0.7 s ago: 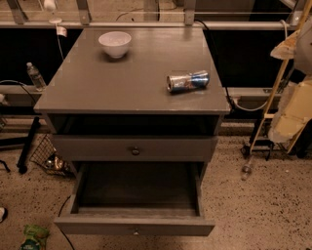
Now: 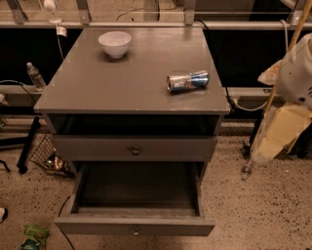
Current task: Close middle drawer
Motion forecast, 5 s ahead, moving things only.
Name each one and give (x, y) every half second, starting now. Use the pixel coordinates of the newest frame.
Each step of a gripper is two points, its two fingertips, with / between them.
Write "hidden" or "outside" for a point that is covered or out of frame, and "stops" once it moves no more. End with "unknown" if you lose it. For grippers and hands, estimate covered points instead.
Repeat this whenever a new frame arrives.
robot gripper: (255, 159)/(259, 80) (222, 194)/(226, 166) (204, 210)/(206, 202) (198, 217)/(196, 211) (194, 226)/(191, 221) (187, 238)/(185, 232) (179, 247)/(176, 241) (175, 247)/(173, 242) (171, 248)/(169, 243) (170, 248)/(168, 243) (172, 246)/(170, 240)

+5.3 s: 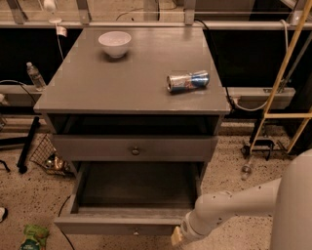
gray wooden drawer: (136, 199) (136, 196) (136, 192) (137, 190) (137, 185) (138, 183) (138, 179) (139, 172) (139, 168) stops
robot gripper: (174, 245)/(172, 238) (177, 236)/(175, 230) (175, 229)/(174, 223) (174, 224)/(172, 217) (165, 213)/(164, 208) (164, 210)/(163, 205) (161, 202)/(160, 197) (155, 189)/(154, 184) (150, 183)/(149, 178) (152, 183)/(151, 179) (160, 186)/(159, 181)

